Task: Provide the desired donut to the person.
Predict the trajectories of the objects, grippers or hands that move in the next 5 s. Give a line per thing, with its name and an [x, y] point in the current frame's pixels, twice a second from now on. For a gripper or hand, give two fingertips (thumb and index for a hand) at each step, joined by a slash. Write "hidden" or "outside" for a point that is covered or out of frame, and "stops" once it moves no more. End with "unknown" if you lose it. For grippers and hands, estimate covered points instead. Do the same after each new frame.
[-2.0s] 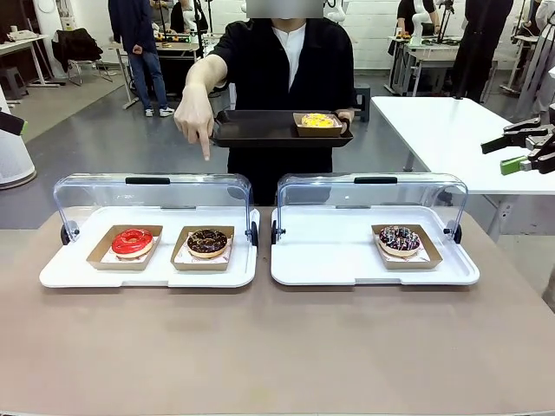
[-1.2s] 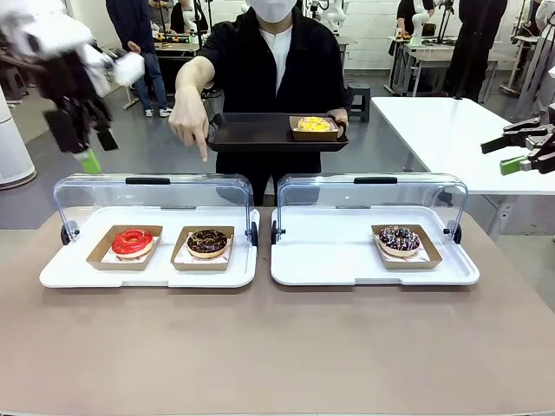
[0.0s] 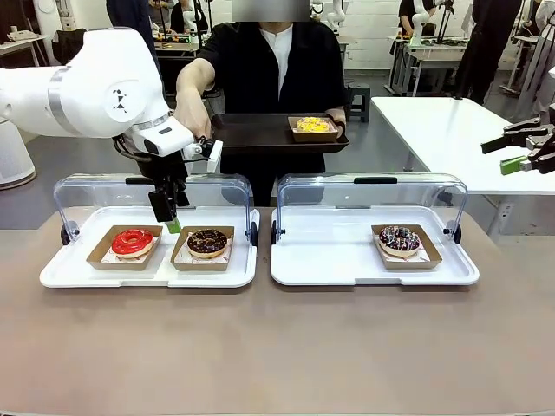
robot's left gripper: [176, 231]/[184, 206] [176, 233]/[185, 208] [178, 241]/[188, 215] [172, 262]/[182, 235] [173, 263]/[181, 236] [173, 265]/[182, 238] [172, 273]/[183, 244] [174, 274]/[183, 247] [178, 270]/[182, 256] [181, 262]/[181, 260] [181, 261]/[181, 260]

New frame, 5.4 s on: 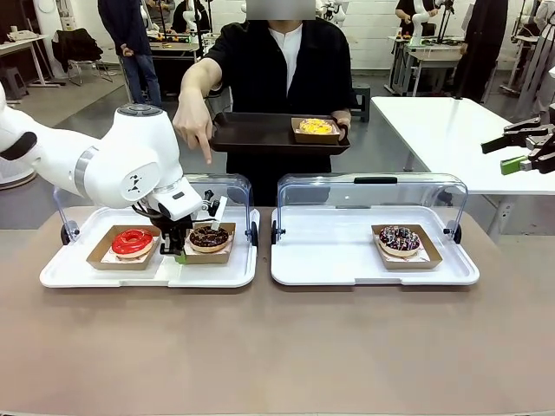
chocolate donut with yellow sprinkles in a cardboard box: [206, 243] [205, 224] [207, 204] [209, 184] [210, 176] [211, 176] [212, 168] [217, 143] [223, 131] [228, 133] [229, 136]
dark serving tray with handles: [280, 133] [280, 133] [280, 134] [280, 135] [279, 136] [277, 136] [273, 142] [271, 147] stops
yellow frosted donut in a cardboard box: [316, 130] [316, 130] [317, 131] [318, 131] [318, 133] [317, 132] [317, 138] stops
hand on the left: [211, 139]/[209, 163] [210, 137]/[208, 160] [210, 130]/[207, 150] [209, 123]/[207, 140] [210, 122]/[208, 137] [208, 124]/[206, 138] [199, 128]/[199, 143] [194, 130]/[195, 148] [191, 129]/[193, 149] [187, 129]/[193, 148] [186, 129]/[192, 147]
hand on the right: [339, 121]/[341, 137] [339, 121]/[341, 137] [341, 122]/[342, 138] [342, 123]/[344, 139] [342, 124]/[344, 140] [343, 123]/[344, 139] [347, 127]/[347, 144] stops
robot's left gripper: [181, 259]/[181, 259] [176, 236]/[176, 236] [167, 208]/[167, 207] [173, 186]/[173, 186] [174, 186]/[174, 186] [174, 186]/[174, 186] [175, 185]/[175, 185] [182, 144]/[182, 143] [196, 132]/[196, 132] [203, 133]/[203, 133] [203, 140]/[203, 140]

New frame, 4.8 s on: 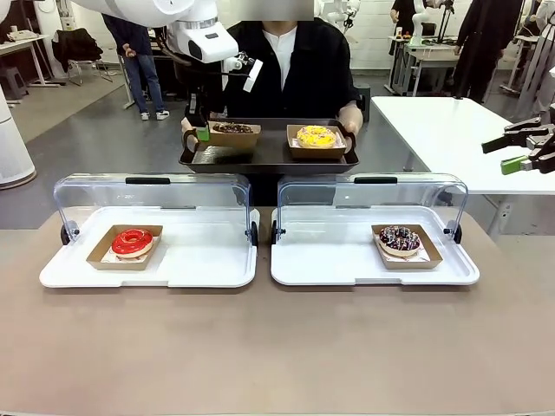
chocolate donut with yellow sprinkles in a cardboard box: [231, 134] [227, 138] [227, 141] [226, 142] [224, 142] [221, 142] [218, 141] [219, 142] [220, 136] [244, 130] [282, 125]
dark serving tray with handles: [269, 146] [269, 144] [269, 144] [268, 144] [267, 144] [264, 144] [260, 143] [262, 143] [262, 139] [281, 132] [313, 126]
yellow frosted donut in a cardboard box: [316, 141] [316, 140] [316, 141] [314, 140] [313, 140] [310, 140] [307, 138] [307, 138] [307, 134] [322, 127] [347, 120]
hand on the left: [186, 129]/[193, 147] [186, 128]/[192, 146] [186, 129]/[192, 146] [185, 129]/[191, 146] [184, 128]/[189, 145] [181, 127]/[187, 144] [179, 127]/[184, 143] [179, 129]/[185, 144] [183, 125]/[188, 139] [207, 120]/[212, 133] [245, 116]/[249, 130]
hand on the right: [349, 129]/[348, 147] [349, 128]/[348, 146] [348, 129]/[347, 147] [346, 129]/[346, 146] [344, 128]/[344, 146] [340, 127]/[341, 145] [337, 127]/[337, 143] [337, 127]/[338, 143] [337, 124]/[337, 140] [345, 116]/[345, 129] [358, 103]/[360, 115]
robot's left gripper: [205, 136]/[205, 136] [201, 142]/[201, 142] [201, 152]/[205, 140] [199, 150]/[204, 132] [200, 148]/[206, 130] [199, 147]/[205, 129] [165, 146]/[177, 123] [128, 168]/[143, 142] [135, 168]/[150, 141] [101, 130]/[122, 107] [19, 99]/[45, 79]

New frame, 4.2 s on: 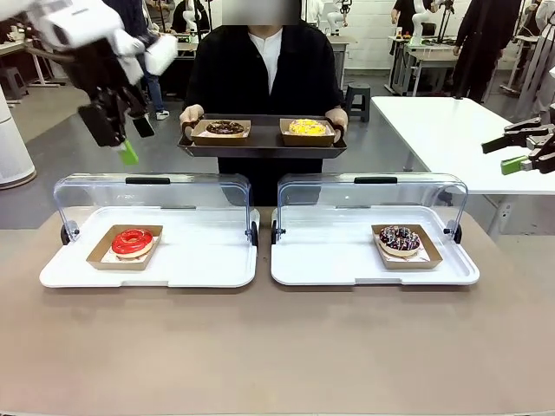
chocolate donut with yellow sprinkles in a cardboard box: [221, 133] [259, 128] [298, 122] [352, 119] [410, 121] [450, 128] [470, 134] [483, 146] [485, 154] stops
dark serving tray with handles: [262, 136] [294, 130] [326, 124] [365, 117] [406, 117] [437, 124] [453, 129] [464, 139] [465, 146] stops
yellow frosted donut in a cardboard box: [307, 132] [332, 124] [358, 117] [384, 108] [409, 105] [426, 111] [441, 116] [454, 127] [454, 134] stops
hand on the left: [185, 122]/[189, 135] [222, 119]/[227, 132] [260, 115]/[264, 129] [315, 117]/[320, 128] [379, 125]/[385, 134] [427, 137]/[432, 144] [454, 145]/[455, 152] [470, 156]/[472, 166] [471, 158]/[480, 174] [466, 157]/[479, 175] [463, 157]/[478, 175]
hand on the right: [336, 123]/[336, 138] [350, 111]/[351, 124] [364, 99]/[366, 110] [374, 91]/[380, 98] [384, 94]/[393, 94] [393, 103]/[403, 101] [405, 109]/[415, 110] [420, 118]/[430, 119] [421, 124]/[431, 123] stops
robot's left gripper: [132, 163]/[149, 138] [67, 108]/[93, 86] outside/[21, 93] outside/[3, 115] outside/[2, 131] stops

